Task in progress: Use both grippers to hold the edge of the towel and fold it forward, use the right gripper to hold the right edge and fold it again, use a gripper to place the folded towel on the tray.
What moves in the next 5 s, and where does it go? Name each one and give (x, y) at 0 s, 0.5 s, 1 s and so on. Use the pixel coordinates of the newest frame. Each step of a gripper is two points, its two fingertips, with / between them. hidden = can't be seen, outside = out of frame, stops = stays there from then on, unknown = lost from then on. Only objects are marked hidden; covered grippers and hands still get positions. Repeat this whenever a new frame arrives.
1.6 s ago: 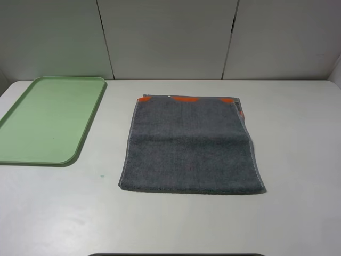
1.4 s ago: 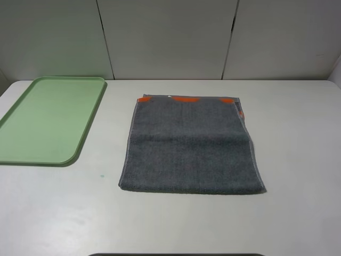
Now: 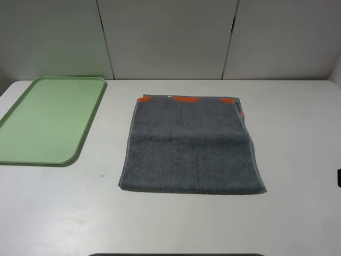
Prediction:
left gripper: outside outside outside (81, 188)/(89, 137) (117, 194)/(126, 146) (132, 199)/(140, 155) (143, 193)/(150, 156) (145, 192)/(151, 156) (145, 192)/(151, 156) (145, 192)/(150, 160) (145, 187)/(148, 169)
right gripper: outside (320, 162)/(340, 123) (295, 173)/(311, 129) (271, 182)/(282, 135) (260, 180)/(268, 138) (253, 182)/(261, 144) (252, 179)/(259, 141) (252, 185)/(257, 147) (251, 193)/(255, 156) (250, 196)/(254, 160) (249, 191)/(252, 167)

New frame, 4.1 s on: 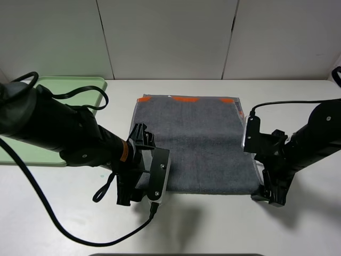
gray towel with orange pattern: (190, 145) (190, 145) (190, 144) (190, 143) (189, 139) (189, 136) (190, 134) (193, 138) (191, 138) (186, 136) (182, 134)
left gripper: (145, 192)/(151, 156) (145, 192)/(150, 161) (145, 185)/(147, 171) (144, 179)/(145, 176) (141, 174)/(141, 171) (135, 166)/(135, 162) (130, 153)/(131, 150) (133, 157)/(134, 153) (134, 145)/(135, 141) (134, 125)/(134, 121) (134, 110)/(135, 107)
right gripper: (251, 196)/(255, 158) (249, 196)/(254, 160) (248, 189)/(251, 169) (249, 181)/(251, 174) (250, 175)/(252, 170) (254, 167)/(256, 163) (263, 158)/(266, 154) (273, 158)/(276, 153) (267, 147)/(270, 142) (253, 130)/(256, 125) (241, 116)/(243, 111)

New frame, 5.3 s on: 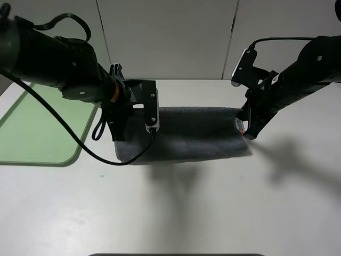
left gripper: (137, 111)/(137, 108) (139, 111)/(140, 108) (128, 132)/(134, 101) (129, 132)/(134, 100) (129, 121)/(133, 87) (129, 120)/(133, 86) (129, 119)/(132, 85) (129, 114)/(131, 80) (131, 112)/(131, 79) (132, 111)/(131, 77) (135, 109)/(126, 78)
right gripper: (237, 116)/(239, 111) (235, 113)/(238, 108) (234, 129)/(244, 108) (232, 129)/(245, 104) (231, 119)/(245, 105) (255, 98)/(266, 82) (293, 106)/(308, 91) (330, 138)/(340, 125) outside outside outside

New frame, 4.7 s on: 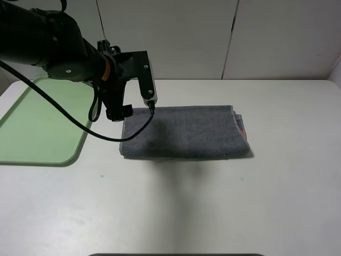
gray towel with orange pattern: (184, 133) (184, 133) (184, 133) (184, 133) (184, 133) (184, 133) (184, 133) (183, 133) (175, 134) (149, 131) (118, 126)
left gripper: (133, 110)/(132, 77) (136, 109)/(124, 79) (136, 108)/(110, 89) (135, 108)/(95, 100) (139, 127)/(101, 122) (146, 134)/(111, 131) (146, 136)/(120, 134) (141, 137)/(132, 136) (134, 137)/(129, 137) (112, 123)/(107, 123) (84, 105)/(79, 104)

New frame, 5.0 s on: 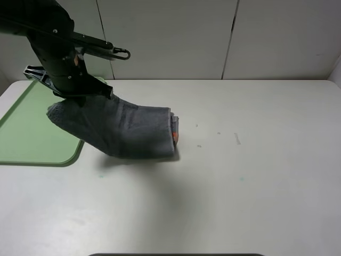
gray towel with orange pattern: (118, 126) (124, 129) (131, 131) (135, 132) (139, 133) (143, 134) (145, 134) (146, 134) (148, 134) stops
left gripper: (84, 105)/(79, 104) (103, 106)/(98, 106) (122, 108)/(117, 107) (137, 116)/(132, 115) (152, 124)/(147, 124) (163, 131)/(155, 130) (155, 132)/(136, 128) (148, 133)/(118, 125) (140, 133)/(99, 124) (138, 138)/(103, 132) (138, 140)/(120, 138)

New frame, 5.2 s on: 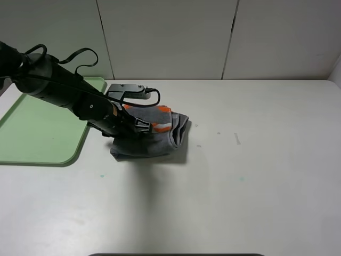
gray towel with orange pattern: (149, 132) (145, 132) (123, 131) (81, 117) (52, 112) (42, 111) (39, 119) (37, 126) stops
left gripper: (136, 139)/(127, 139) (132, 138)/(127, 138) (111, 134)/(106, 133) (70, 114)/(64, 113) (41, 109)/(36, 108) (33, 108)/(27, 106) (25, 104)/(13, 101) (18, 101)/(0, 95) outside outside outside

